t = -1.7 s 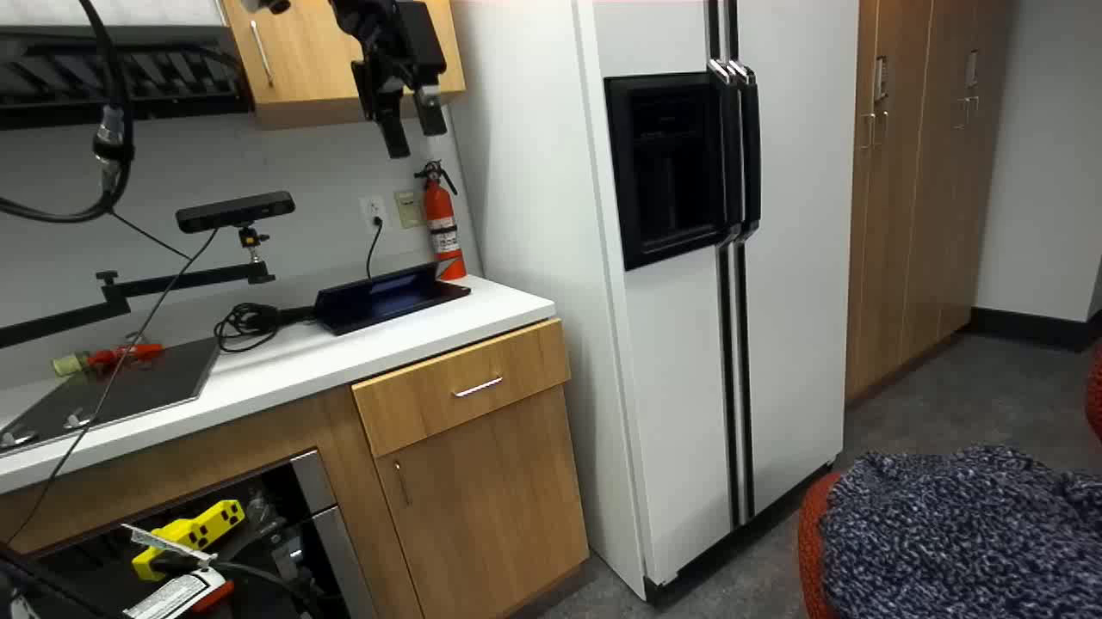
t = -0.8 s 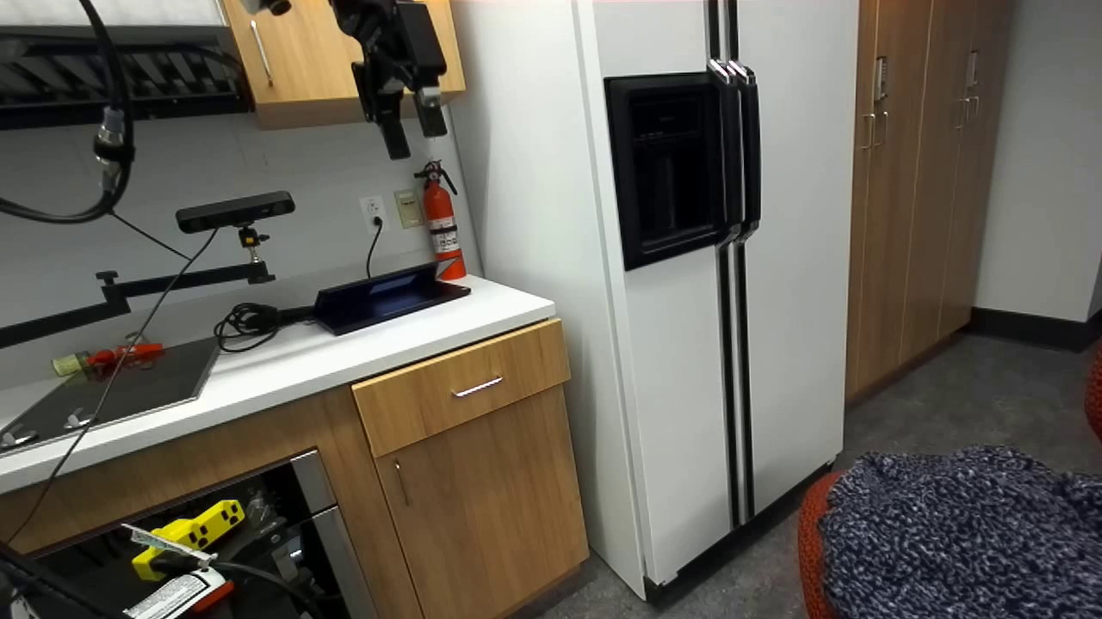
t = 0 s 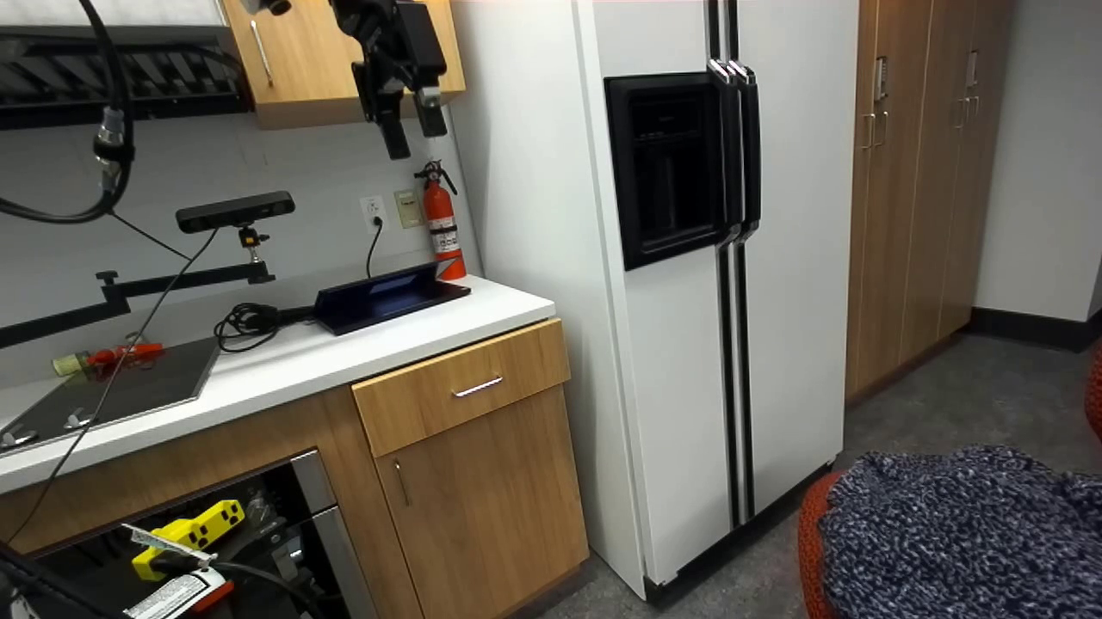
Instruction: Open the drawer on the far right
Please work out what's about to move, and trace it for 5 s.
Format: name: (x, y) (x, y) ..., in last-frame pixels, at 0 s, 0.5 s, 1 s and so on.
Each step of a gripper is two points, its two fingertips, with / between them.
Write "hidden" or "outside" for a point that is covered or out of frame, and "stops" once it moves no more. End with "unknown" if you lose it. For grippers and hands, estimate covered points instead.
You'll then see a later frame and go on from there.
gripper: (437, 133)/(405, 156) (437, 133)/(405, 156) (437, 133)/(405, 156) (437, 133)/(405, 156) (506, 173)/(467, 186) (544, 221)/(504, 227) (535, 241)/(496, 243) (493, 299)/(460, 288) (494, 301)/(461, 290) (471, 335)/(439, 315) (464, 344)/(432, 321)

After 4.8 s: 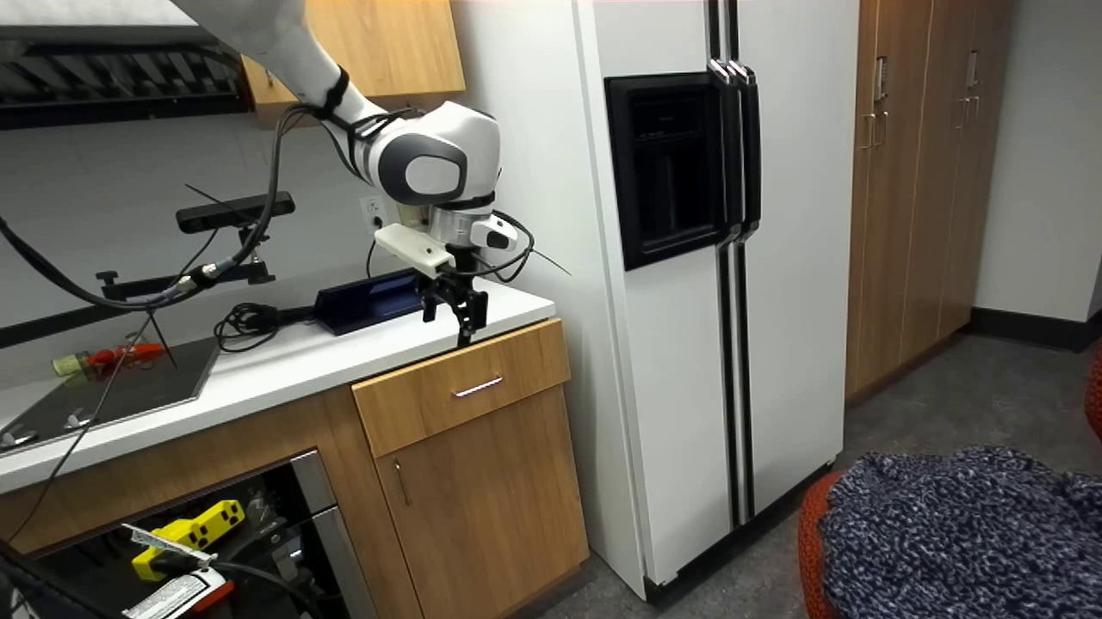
wooden drawer with metal handle: (463, 387) (463, 387) (463, 387) (463, 387) (463, 387) (464, 388) (465, 388) (475, 399) (486, 410) stops
gripper: (462, 345)/(431, 322) (464, 344)/(432, 320) (477, 359)/(446, 335) (489, 354)/(457, 333) (494, 359)/(461, 340) (497, 367)/(464, 348) (502, 370)/(469, 350) (522, 382)/(487, 366) (560, 378)/(520, 368) (548, 335)/(510, 327) (496, 345)/(482, 339)

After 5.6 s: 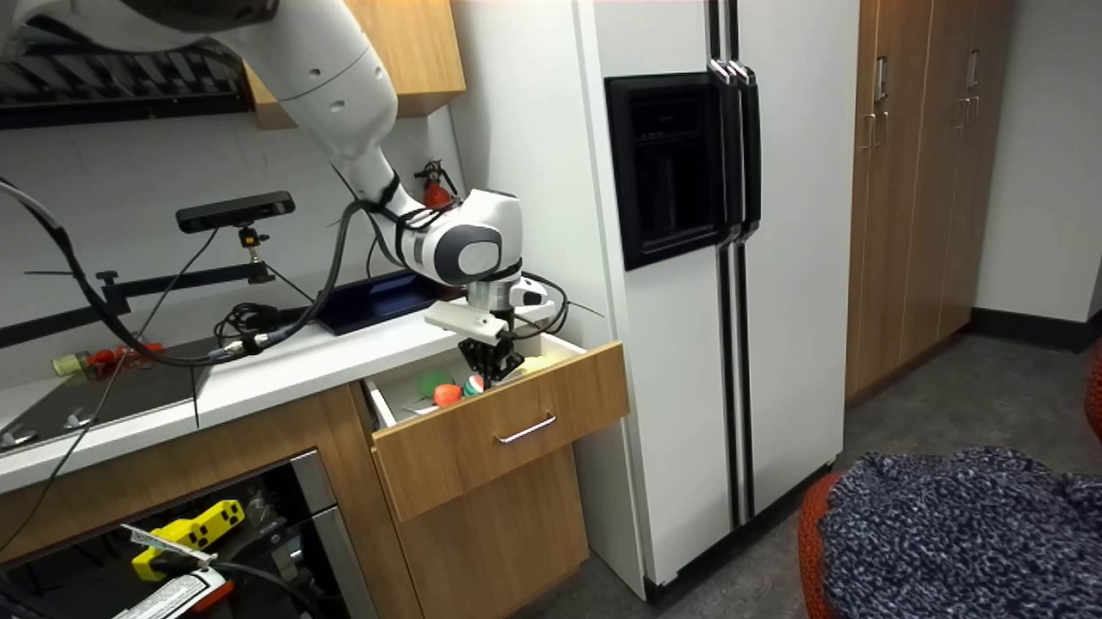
wooden drawer with metal handle: (491, 414) (493, 419) (504, 430) (515, 441) (522, 447) stops
gripper: (490, 393)/(489, 393) (508, 403)/(507, 403) (530, 422)/(529, 422) (541, 435)/(541, 436) (544, 438)/(544, 439) (551, 436)/(550, 436) (559, 420)/(558, 421) (565, 399)/(564, 399) (551, 394)/(545, 393) (546, 399)/(515, 394) (551, 392)/(509, 385)

